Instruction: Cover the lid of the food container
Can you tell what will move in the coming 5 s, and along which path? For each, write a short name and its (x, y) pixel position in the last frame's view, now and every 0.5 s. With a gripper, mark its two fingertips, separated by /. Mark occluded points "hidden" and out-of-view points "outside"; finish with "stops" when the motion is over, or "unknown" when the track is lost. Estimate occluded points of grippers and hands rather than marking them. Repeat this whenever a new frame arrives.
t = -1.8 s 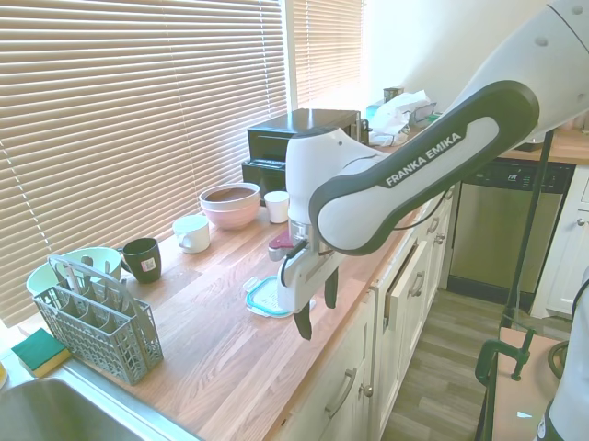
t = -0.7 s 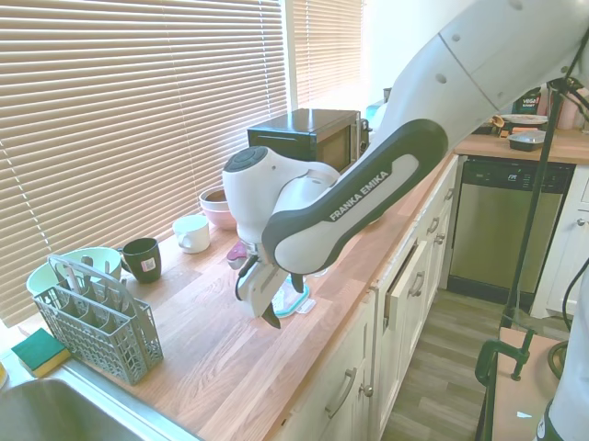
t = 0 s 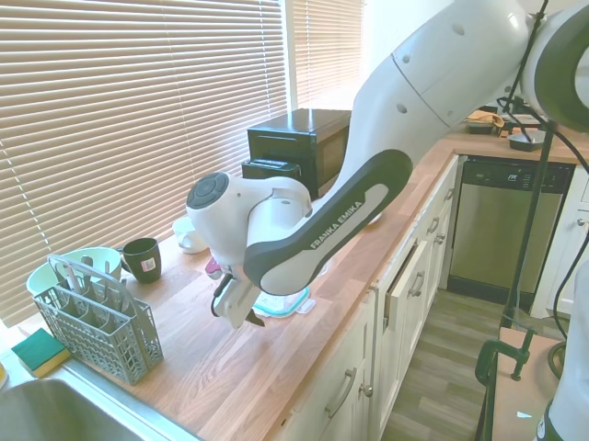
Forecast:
clear lid with blue rim: (278, 296) (278, 296) (278, 296) (278, 296) (280, 293) (282, 288) (282, 283) (279, 277) (277, 272) (276, 267) (275, 264)
gripper: (279, 289)/(261, 321) (278, 285)/(261, 317) (274, 284)/(256, 316) (276, 282)/(259, 314) (274, 286)/(260, 314) (272, 291)/(264, 306) (269, 295)/(268, 298) (263, 287)/(263, 287) (257, 265)/(257, 265) (261, 252)/(261, 252) (268, 236)/(268, 236)

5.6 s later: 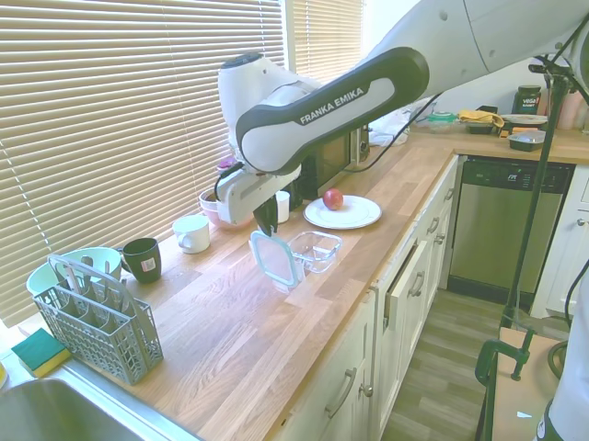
clear lid with blue rim: (274, 259) (285, 242) (296, 230) (303, 226) (306, 227) (308, 229) (308, 233) (308, 239) (307, 245) stops
gripper: (270, 231)/(270, 231) (277, 217)/(277, 217) (295, 202)/(295, 202) (301, 198)/(301, 198) (309, 197)/(309, 197) (314, 200)/(314, 200) (319, 207)/(319, 207) (326, 213)/(326, 213) (327, 226)/(327, 226) (326, 231)/(326, 231) (329, 233)/(329, 233)

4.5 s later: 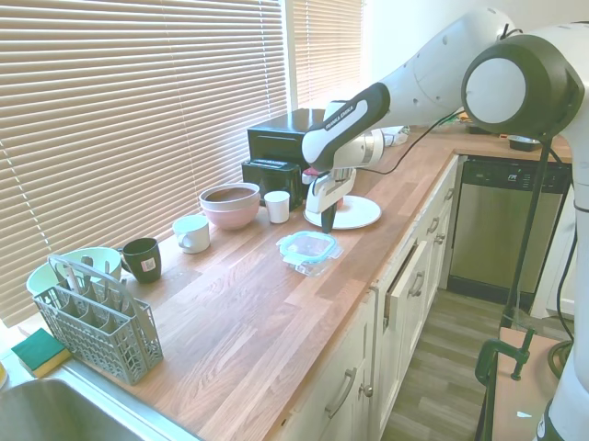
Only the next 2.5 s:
gripper: (326, 231)/(326, 231) (328, 233)/(328, 233) (337, 228)/(337, 228) (349, 225)/(349, 225) (361, 219)/(361, 219) (352, 217)/(348, 225)

